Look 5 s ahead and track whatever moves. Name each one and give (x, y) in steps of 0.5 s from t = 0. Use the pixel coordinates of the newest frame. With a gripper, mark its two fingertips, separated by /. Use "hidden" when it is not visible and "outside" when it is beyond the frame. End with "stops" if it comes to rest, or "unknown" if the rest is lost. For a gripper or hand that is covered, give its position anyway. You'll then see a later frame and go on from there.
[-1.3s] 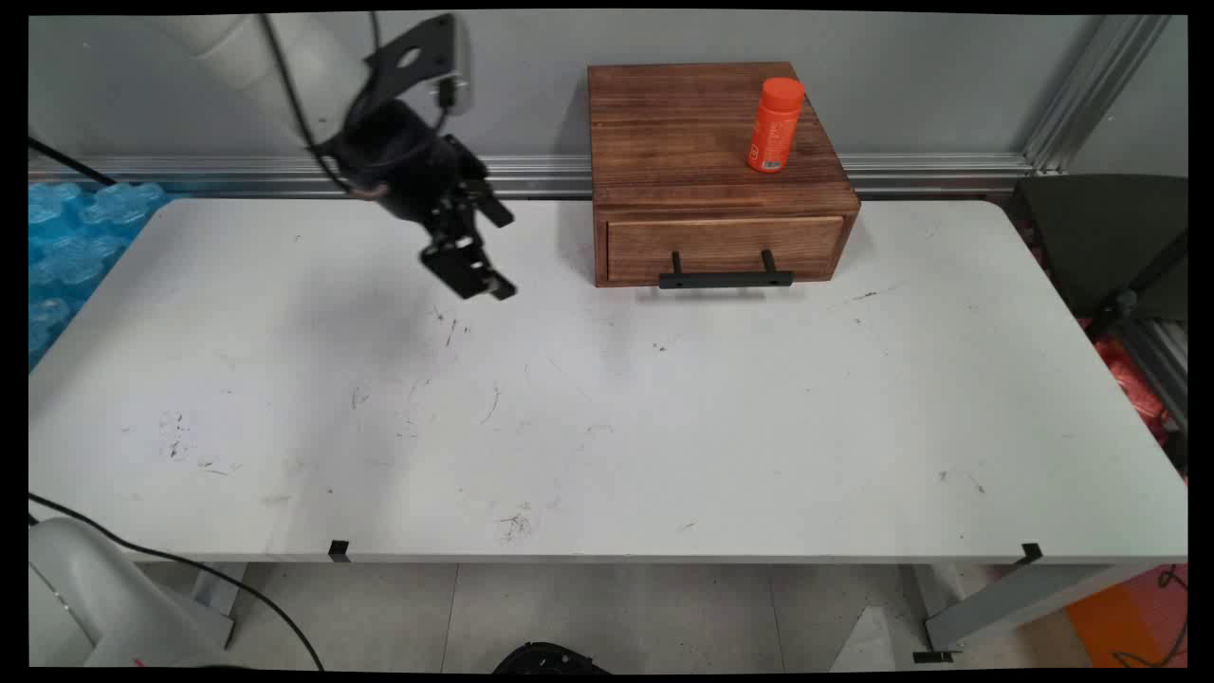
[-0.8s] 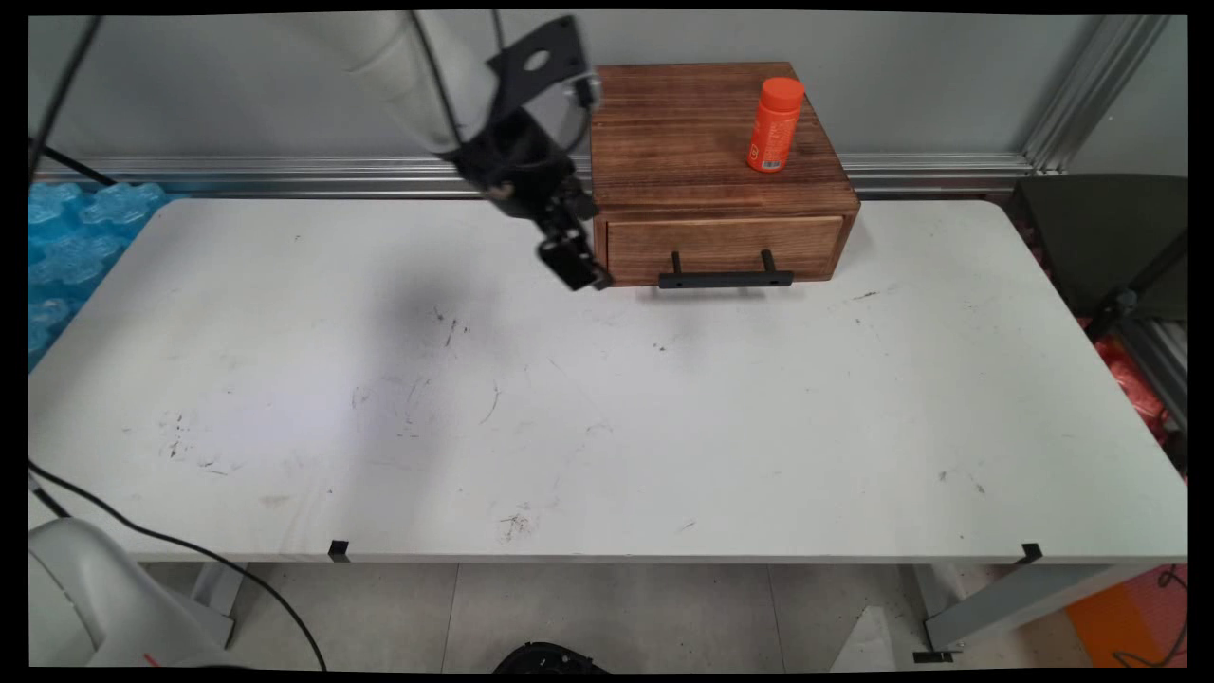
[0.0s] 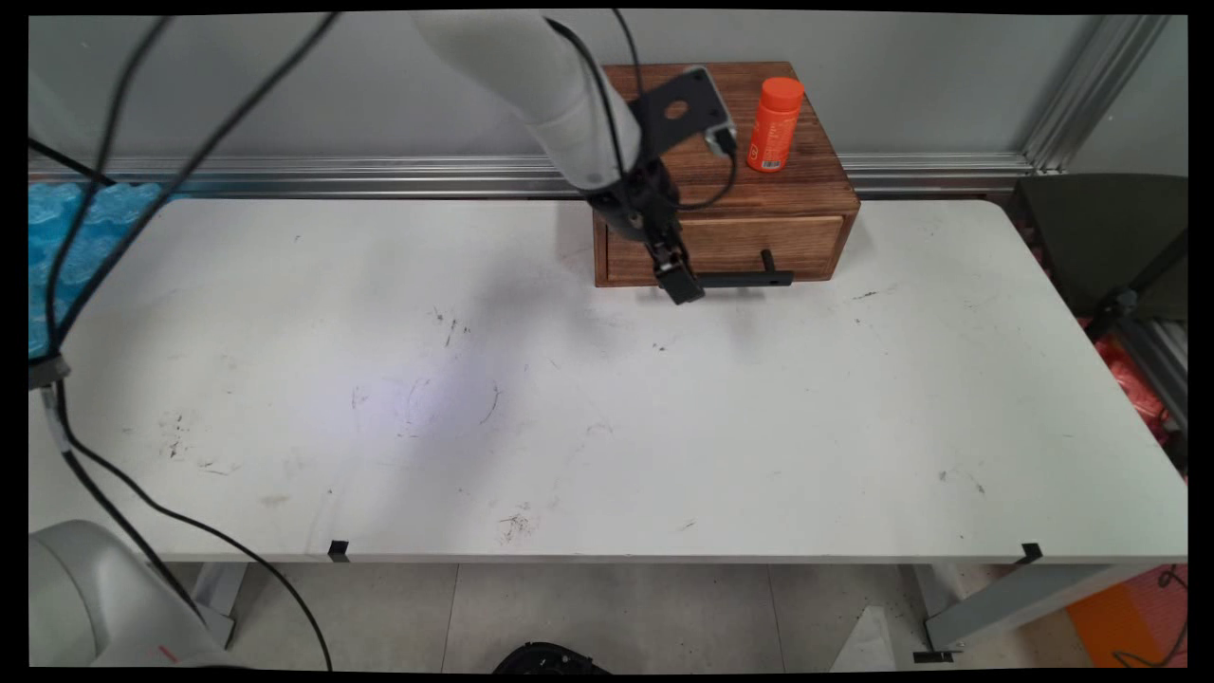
wooden drawer with black handle: (717, 212) (717, 212) (717, 212) (718, 215) (721, 227) (724, 239) (728, 256) (733, 275) (739, 295) (745, 315) (750, 335)
yellow and green snack bag: hidden hidden hidden hidden hidden hidden (747, 241) (754, 259) (760, 283) (765, 308) (771, 333)
flat blue packet: hidden hidden hidden hidden hidden hidden (723, 222) (727, 239) (732, 261) (735, 284) (739, 306)
black robot gripper: (692, 296)/(679, 226) (716, 308)/(703, 242) (736, 321)/(723, 258) (741, 338)/(728, 275) (738, 360)/(726, 294) (735, 383)/(723, 313) (732, 411)/(721, 338) (734, 448)/(722, 368) (740, 484)/(728, 400) (748, 519)/(736, 432) (756, 555)/(743, 464)

